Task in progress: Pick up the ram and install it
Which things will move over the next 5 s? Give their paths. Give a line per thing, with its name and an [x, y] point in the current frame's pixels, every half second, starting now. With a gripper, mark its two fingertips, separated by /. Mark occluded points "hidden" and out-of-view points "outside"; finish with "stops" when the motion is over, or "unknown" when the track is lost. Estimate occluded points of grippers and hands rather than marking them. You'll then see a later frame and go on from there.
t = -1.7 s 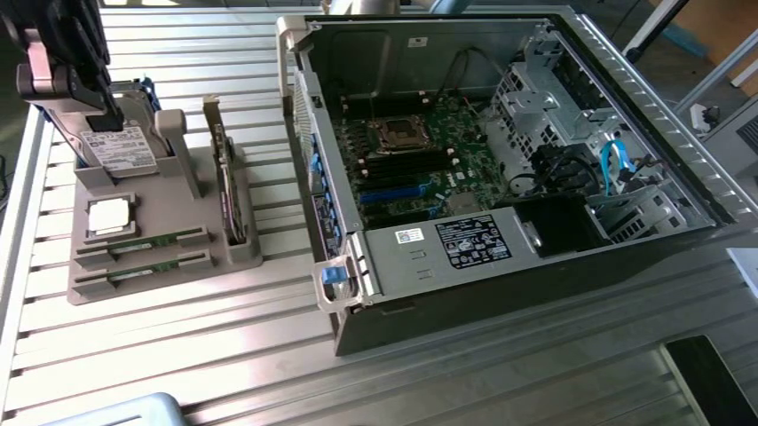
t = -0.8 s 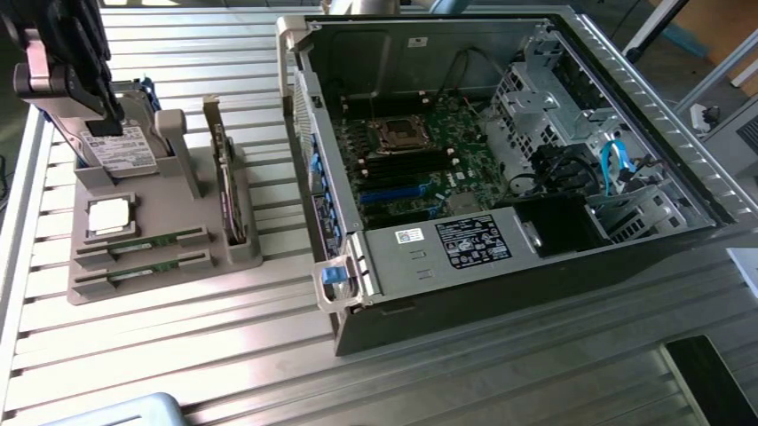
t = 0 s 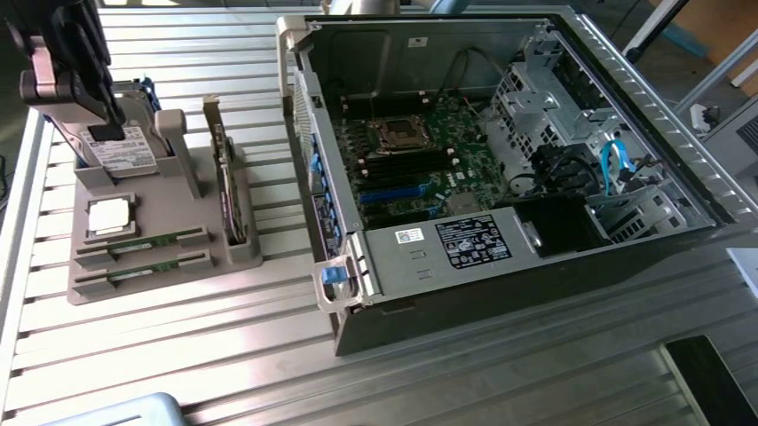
black robot gripper: [109, 140]/[108, 130] [111, 144]/[109, 135] [112, 149]/[111, 139] [114, 153]/[113, 144] [114, 157]/[113, 148] [115, 161]/[114, 152] [116, 165]/[115, 156] [118, 172]/[117, 163] [122, 181]/[121, 172] [126, 191]/[124, 181] [130, 200]/[129, 191]

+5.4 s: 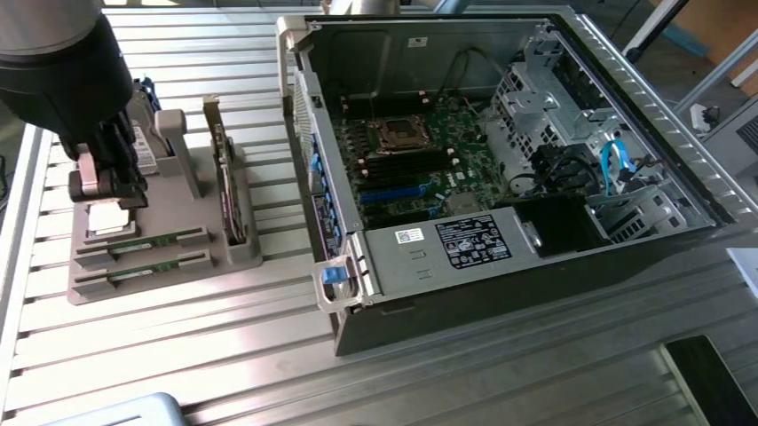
black robot gripper: [134, 207]/[133, 198] [136, 213]/[135, 204] [138, 219]/[137, 210] [141, 225]/[140, 216] [143, 231]/[142, 222] [146, 238]/[145, 228] [148, 243]/[147, 234] [150, 247]/[148, 238] [150, 251]/[149, 241] [151, 255]/[150, 245] [152, 257]/[150, 248]

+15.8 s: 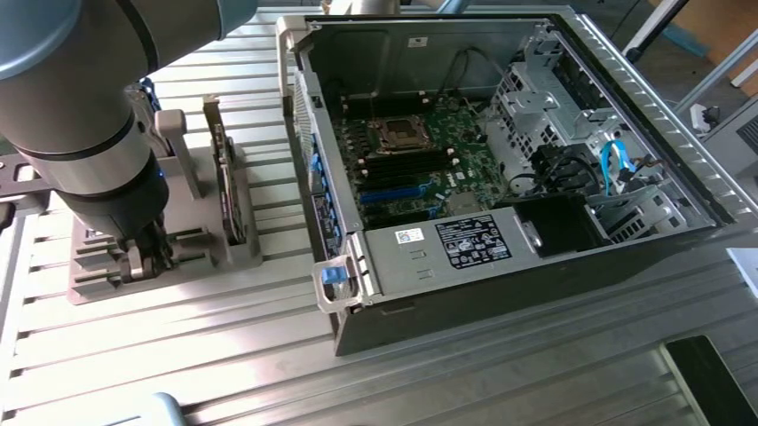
green RAM stick: [142, 271] [142, 271] [142, 270] [142, 270] [140, 268] [139, 267] [137, 266] [136, 265] [134, 262] [132, 259] [130, 256]
black robot gripper: [153, 270]/[152, 265] [153, 269]/[152, 265] [153, 269]/[152, 265] [153, 268]/[151, 265] [151, 267]/[150, 263] [150, 265]/[149, 262] [149, 264]/[148, 260] [148, 262]/[147, 259] [146, 260]/[145, 256] [145, 257]/[143, 253] [143, 254]/[142, 250]

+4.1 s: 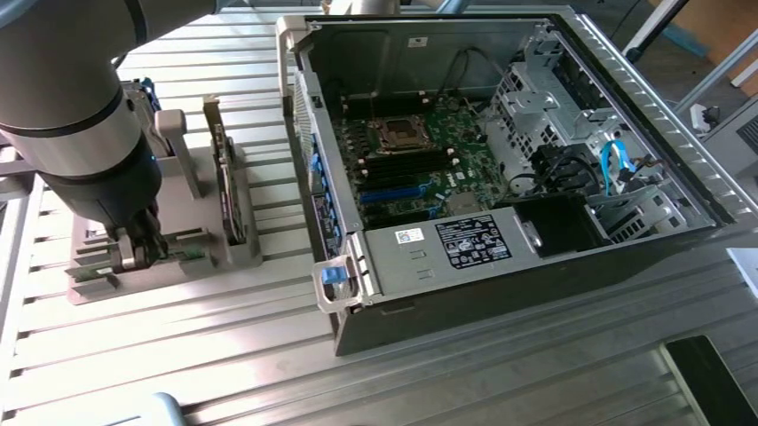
green RAM stick: [134, 262] [132, 259] [129, 256] [127, 253] [124, 250] [122, 248] [120, 245] [117, 243] [113, 240] [110, 236] [108, 233]
black robot gripper: [146, 259]/[144, 256] [144, 256]/[143, 253] [142, 253]/[141, 250] [140, 250]/[139, 247] [138, 247]/[137, 244] [136, 244]/[135, 241] [134, 241]/[133, 238] [132, 238]/[131, 235] [130, 235]/[128, 231] [127, 231]/[126, 228] [124, 228]/[123, 225]

